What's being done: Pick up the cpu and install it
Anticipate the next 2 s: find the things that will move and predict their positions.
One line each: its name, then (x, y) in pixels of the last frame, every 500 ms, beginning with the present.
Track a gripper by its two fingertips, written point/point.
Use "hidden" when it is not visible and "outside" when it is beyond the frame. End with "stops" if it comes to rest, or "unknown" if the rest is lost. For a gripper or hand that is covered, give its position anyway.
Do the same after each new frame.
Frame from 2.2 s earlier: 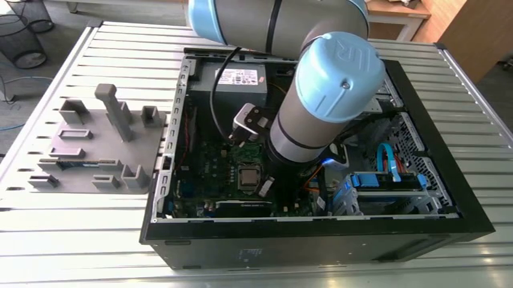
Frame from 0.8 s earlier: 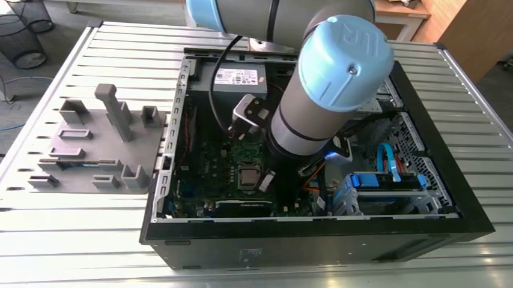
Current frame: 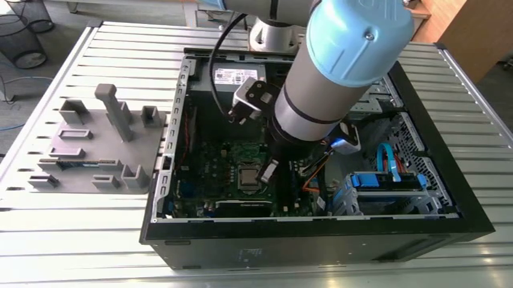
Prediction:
gripper: (271, 173)/(271, 173) (270, 172)/(270, 172) (263, 170)/(263, 170) (258, 169)/(258, 169) (258, 165)/(258, 165)

